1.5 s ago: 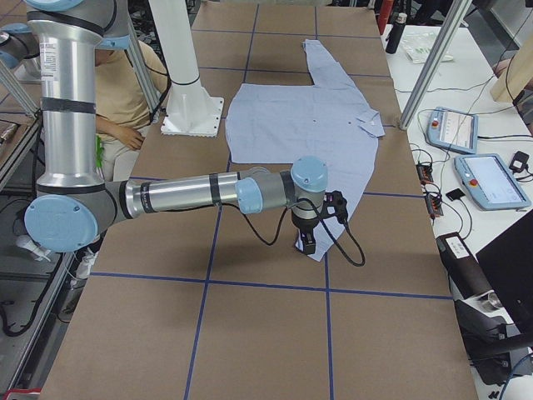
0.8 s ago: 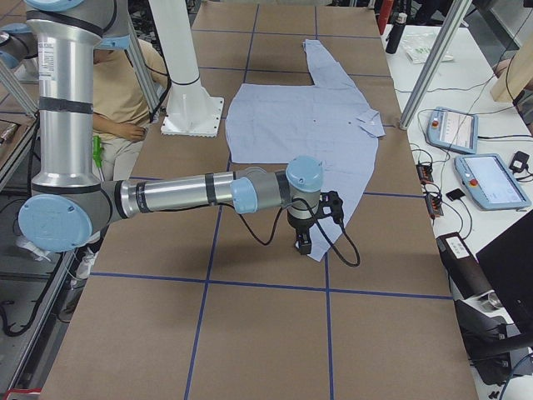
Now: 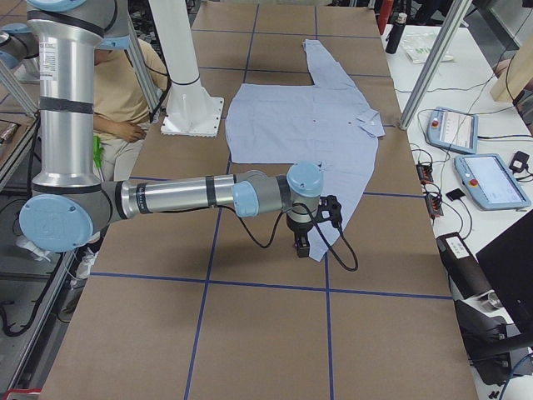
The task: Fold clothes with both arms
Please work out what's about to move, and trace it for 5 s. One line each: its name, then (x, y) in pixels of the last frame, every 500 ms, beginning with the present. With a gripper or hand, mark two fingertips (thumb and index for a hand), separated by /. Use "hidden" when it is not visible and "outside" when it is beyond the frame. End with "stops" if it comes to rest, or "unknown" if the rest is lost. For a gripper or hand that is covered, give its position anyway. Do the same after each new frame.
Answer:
light blue long-sleeved shirt: (311, 135) (311, 135) (311, 135) (311, 135) (311, 135) (311, 135) (311, 134) (310, 131) (310, 126) (308, 123) (306, 119)
human hand on the left: (144, 131)/(143, 138) outside outside outside outside outside outside outside (94, 70)/(99, 71) (102, 97)/(105, 101) (113, 136)/(113, 144)
human hand on the right: outside outside outside outside outside outside (123, 152)/(124, 162) (123, 151)/(123, 160) (119, 149)/(119, 157) (118, 147)/(118, 155) (117, 145)/(118, 153)
robot's right gripper: (295, 227)/(300, 253) (304, 225)/(303, 250) (311, 231)/(303, 253) (309, 233)/(298, 252) (307, 236)/(298, 251) (306, 237)/(298, 249) (301, 236)/(301, 237) (317, 197)/(317, 197) (338, 141)/(338, 141) (340, 107)/(340, 107) (336, 82)/(336, 82)

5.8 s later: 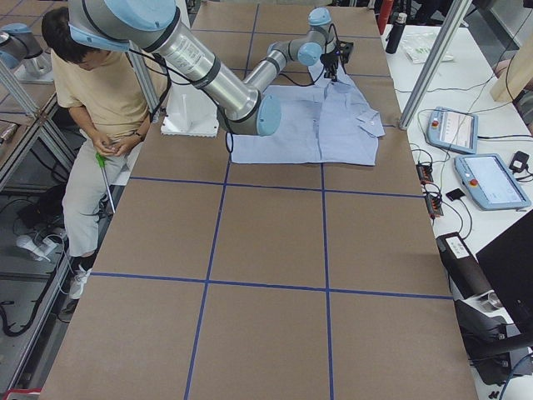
robot's left gripper: outside outside (321, 1)/(315, 6) (324, 18)/(320, 23) (318, 31)/(316, 36) (311, 35)/(310, 39) (310, 36)/(309, 39) (309, 38)/(308, 41) stops
robot's right gripper: (335, 80)/(335, 80) (338, 73)/(335, 81) (339, 65)/(332, 80) (340, 77)/(333, 92) (337, 82)/(330, 99) (335, 86)/(328, 102) stops

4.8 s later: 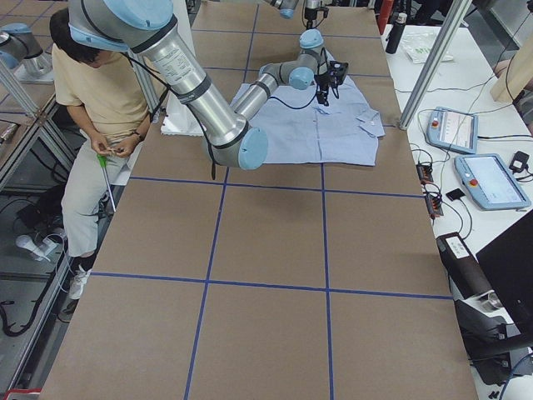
robot's left gripper: (308, 41)/(307, 42) (308, 42)/(308, 42) (309, 42)/(309, 42) (307, 41)/(307, 43) (305, 40)/(305, 41) (305, 40)/(305, 42) (305, 40)/(306, 42) (305, 41)/(306, 42) (306, 41)/(306, 42) (307, 42)/(307, 42) (321, 41)/(321, 41)
robot's right gripper: (334, 89)/(327, 105) (334, 90)/(327, 106) (333, 90)/(326, 106) (332, 91)/(325, 107) (331, 90)/(324, 106) (330, 90)/(323, 106) (330, 90)/(323, 106) (330, 90)/(323, 106) (329, 90)/(322, 106) (329, 91)/(322, 107) (324, 96)/(318, 113)

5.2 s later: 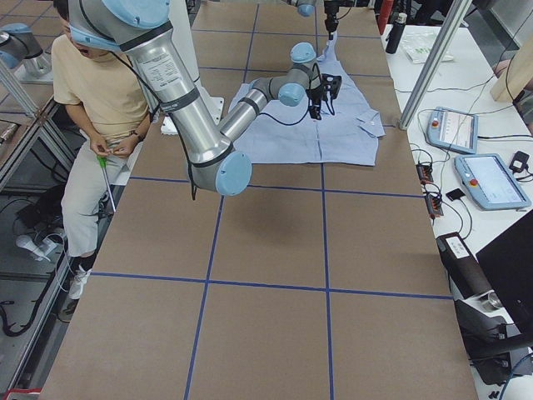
human hand on the left: (107, 148)/(107, 155) (108, 148)/(108, 155) (109, 148)/(109, 155) (107, 147)/(107, 154) (103, 145)/(104, 153) (96, 86)/(100, 90) (92, 68)/(97, 71) (85, 69)/(92, 70) (85, 70)/(91, 71) (91, 71)/(96, 74) (92, 79)/(97, 83)
robot's left gripper: (330, 41)/(330, 41) (333, 52)/(334, 52) (333, 70)/(333, 70) (331, 90)/(331, 90) (324, 105)/(324, 105) (318, 113)/(318, 113) (314, 117)/(314, 117) (316, 120)/(318, 120) (315, 116)/(322, 116) (307, 95)/(311, 94) (307, 81)/(308, 79)
robot's right gripper: (325, 101)/(320, 119) (335, 119)/(330, 137) (340, 145)/(336, 164) (340, 159)/(336, 179) (340, 161)/(336, 181) (339, 161)/(335, 182) (339, 162)/(335, 183) (339, 163)/(335, 183) (334, 155)/(328, 175) (308, 142)/(299, 159) (272, 137)/(260, 153)

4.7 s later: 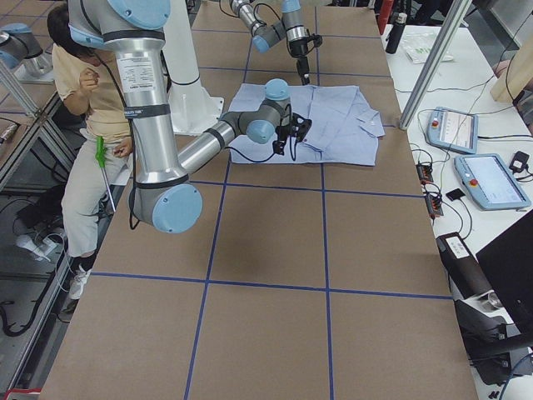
human hand on the left: (93, 72)/(97, 75) (91, 84)/(96, 88) (90, 83)/(96, 88) (90, 74)/(96, 80) (90, 71)/(97, 78) (100, 103)/(103, 111) (110, 135)/(110, 144) (102, 120)/(105, 130) (84, 79)/(93, 91) (80, 66)/(90, 78) (84, 66)/(93, 75)
robot's left gripper: (305, 87)/(308, 85) (307, 79)/(308, 77) (307, 78)/(308, 76) (307, 78)/(309, 76) (307, 78)/(309, 76) (307, 77)/(309, 76) (308, 77)/(309, 76) (307, 77)/(308, 76) (302, 72)/(303, 71) (276, 70)/(278, 70) (258, 71)/(260, 73)
robot's right gripper: (295, 138)/(285, 155) (260, 140)/(247, 154) (246, 149)/(233, 162) (244, 151)/(231, 162) (243, 152)/(230, 163) (242, 153)/(230, 163) (241, 154)/(230, 163) (236, 158)/(235, 160) (235, 155)/(234, 156) (231, 151)/(231, 151) (230, 150)/(229, 151)

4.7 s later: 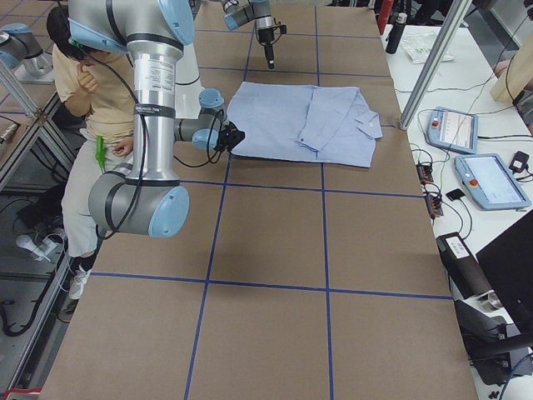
human hand on the left: (81, 66)/(90, 77) (86, 66)/(95, 75) (92, 66)/(99, 73) (94, 66)/(101, 72) (93, 67)/(101, 73) (93, 67)/(100, 73) (91, 68)/(98, 73) (89, 69)/(96, 73) (81, 68)/(88, 73) (76, 74)/(84, 80) (72, 84)/(81, 88)
robot's left gripper: (269, 68)/(270, 69) (253, 75)/(255, 78) (246, 81)/(249, 85) (244, 81)/(247, 86) (244, 82)/(246, 86) stops

